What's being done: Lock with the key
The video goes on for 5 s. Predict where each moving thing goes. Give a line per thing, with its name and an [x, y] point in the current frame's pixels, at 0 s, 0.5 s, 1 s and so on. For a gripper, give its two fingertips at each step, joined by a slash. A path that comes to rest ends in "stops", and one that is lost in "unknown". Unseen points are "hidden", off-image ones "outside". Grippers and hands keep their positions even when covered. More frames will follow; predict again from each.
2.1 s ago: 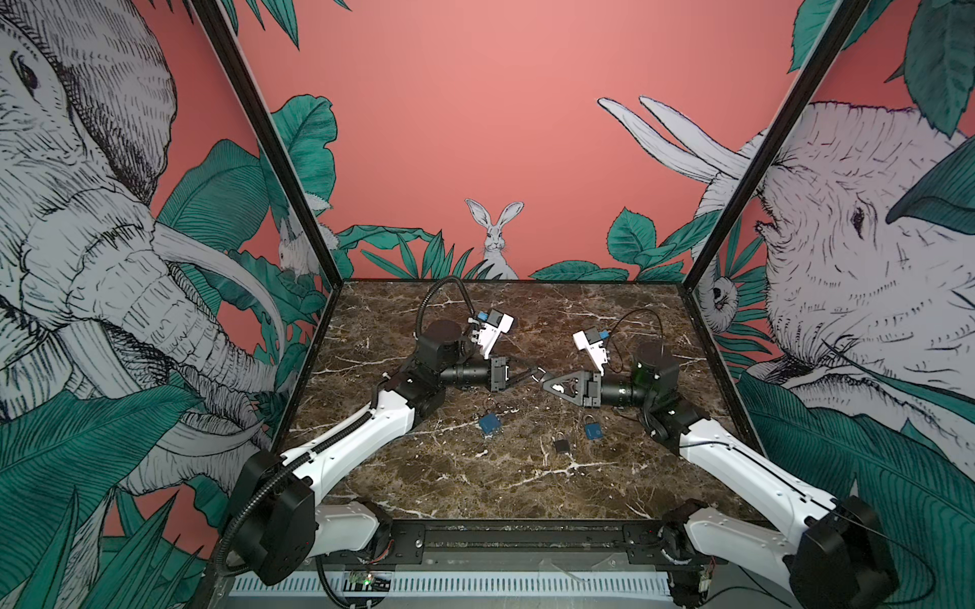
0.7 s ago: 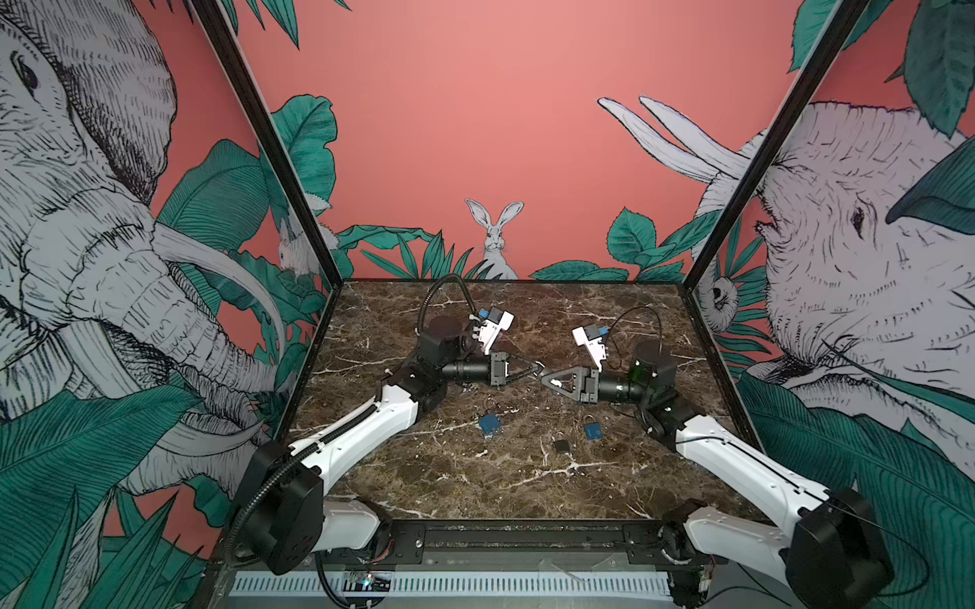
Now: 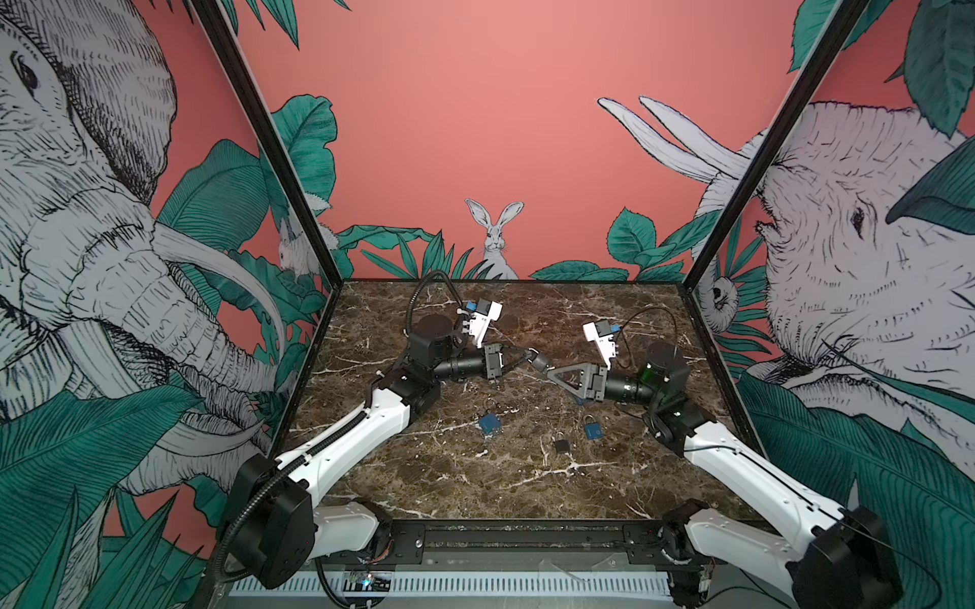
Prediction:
small black padlock: [538, 361] [538, 361] [537, 361] [536, 359] [536, 356] [529, 350] [518, 352] [534, 389] [546, 402] stops
small silver key: [550, 373] [550, 371] [548, 368] [547, 366] [547, 364] [544, 362] [558, 365] [574, 372] [576, 376] [577, 381] [577, 385]
robot's left gripper: [530, 353]/[530, 353] [528, 352]/[529, 352] [528, 352]/[529, 352] [528, 351]/[528, 351] [527, 347]/[528, 347] [519, 342]/[519, 342] [510, 345]/[510, 345] [531, 381]/[532, 381] [544, 397]/[545, 396] stops
robot's right gripper: [549, 375]/[549, 375] [552, 377]/[554, 375] [550, 370]/[552, 368] [549, 367]/[549, 367] [547, 367]/[548, 367] [549, 372]/[549, 372] [564, 373]/[564, 373] [577, 378]/[577, 378] [581, 382]/[581, 382] stops

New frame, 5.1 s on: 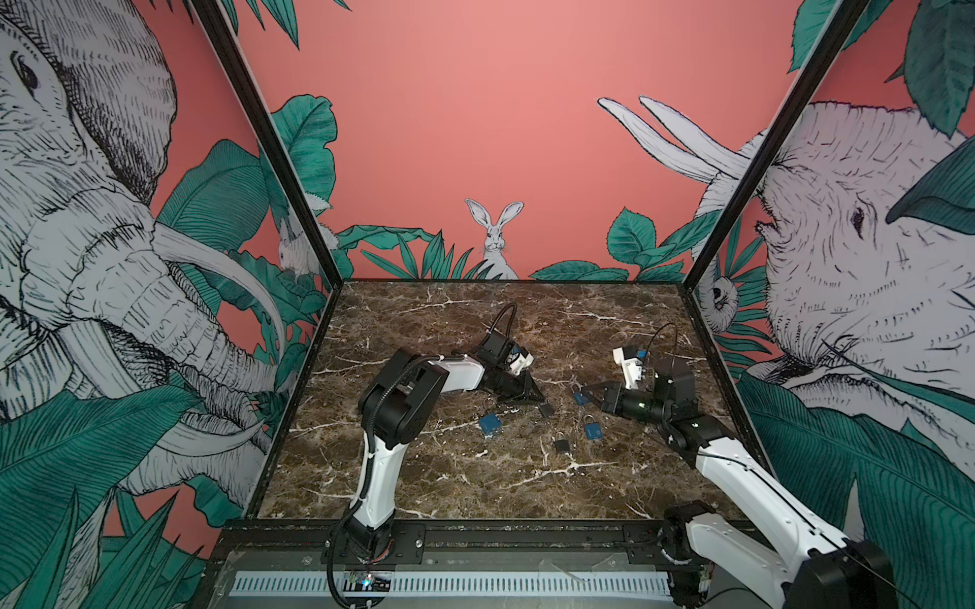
robot's left gripper: [539, 402]/[544, 400] [527, 389]/[533, 386] [508, 369]/[515, 367] [491, 370]/[498, 367] [489, 369]/[496, 367] [486, 368]/[493, 366] [444, 371]/[451, 368] [431, 376]/[437, 371] stops
robot's right gripper: [582, 390]/[582, 390] [585, 388]/[585, 388] [564, 398]/[564, 398] [558, 403]/[558, 403] [552, 403]/[555, 404] [553, 397]/[558, 398] [509, 413]/[523, 407] [484, 429]/[500, 417] [480, 430]/[494, 419] stops

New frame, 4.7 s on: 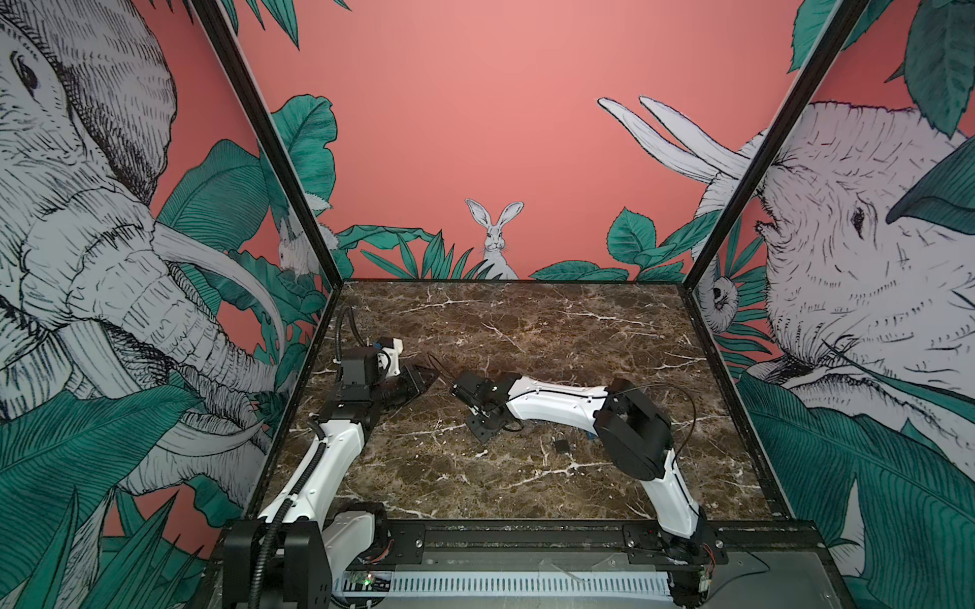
robot's left gripper: [432, 378]/[437, 373] [433, 379]/[438, 375] [461, 395]/[467, 392] [483, 395]/[489, 393] [493, 394]/[500, 391] [497, 389]/[502, 387] [502, 383]/[503, 383] [498, 381]/[499, 381] [496, 367]/[497, 366] stops
robot's right gripper: [477, 433]/[491, 422] [482, 433]/[494, 424] [491, 413]/[503, 403] [495, 418]/[507, 408] [493, 417]/[505, 408] [492, 419]/[504, 409] [493, 420]/[505, 410] [503, 413]/[518, 405] [515, 403]/[529, 396] [504, 394]/[516, 386] [501, 390]/[509, 384]

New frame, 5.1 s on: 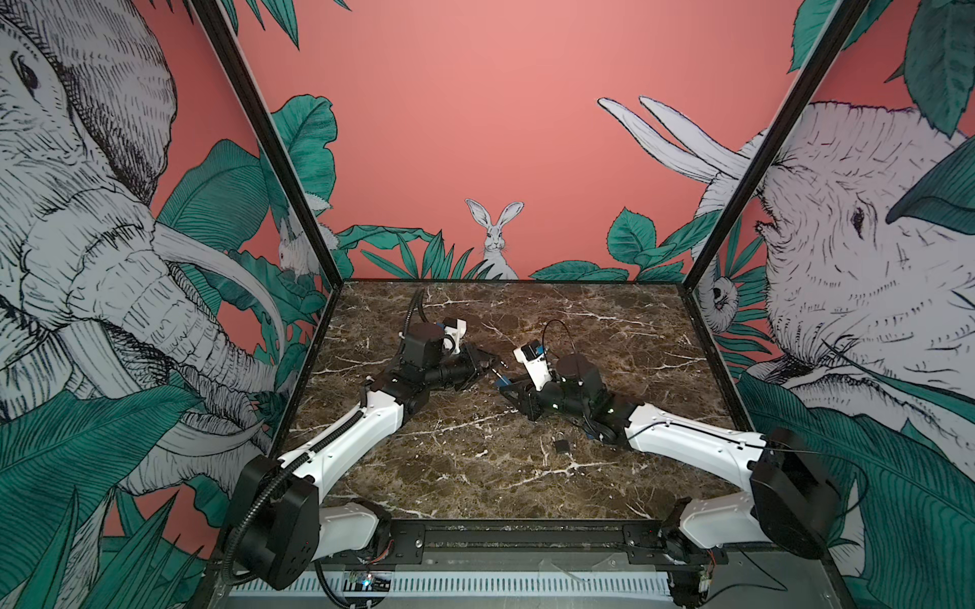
large blue padlock: [501, 381] [500, 381] [507, 390] [514, 399] [517, 390] [517, 383] [517, 380] stops
robot's right gripper: [501, 390]/[508, 384] [499, 387]/[502, 385] [508, 396]/[511, 393] [516, 408]/[517, 406] [517, 395]/[518, 394] [521, 388]/[521, 387] stops

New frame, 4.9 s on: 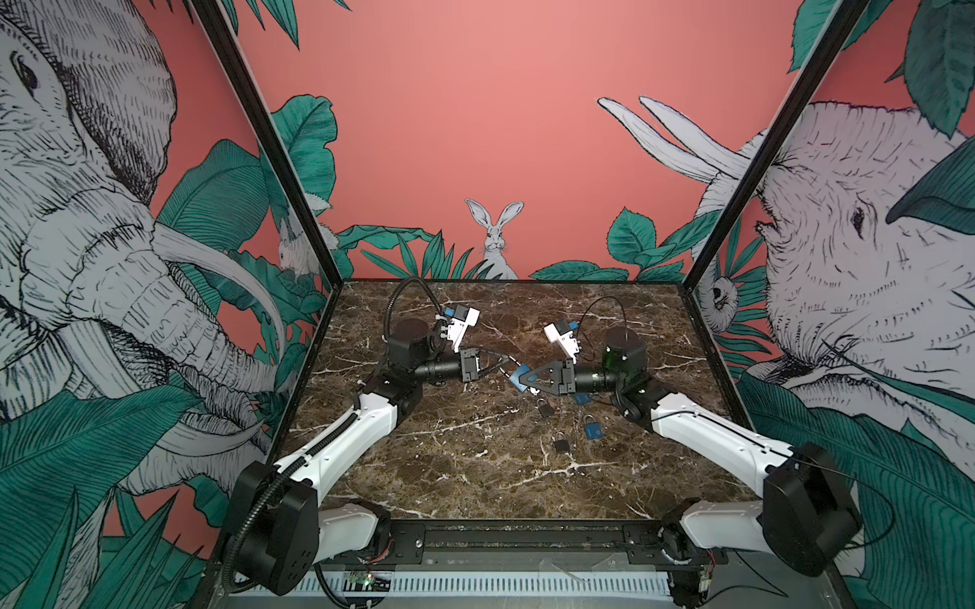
large blue padlock: [518, 375] [513, 373] [512, 373] [511, 376] [512, 374] [515, 373] [514, 373] [511, 368] [507, 356] stops
robot's left gripper: [508, 361]/[509, 361] [503, 362]/[504, 362] [504, 363]/[505, 363] [505, 370]/[506, 369] [504, 365]/[505, 365] [508, 365]/[509, 365] [509, 364]/[510, 364] [502, 357]/[503, 357] [496, 344]/[497, 344] stops
robot's right gripper: [521, 381]/[521, 381] [515, 379]/[515, 380] [514, 377]/[514, 378] [513, 382]/[513, 382] [514, 379]/[514, 379] [516, 380]/[516, 380] [515, 377]/[517, 377] [523, 361]/[524, 362] [524, 367]/[524, 368] stops

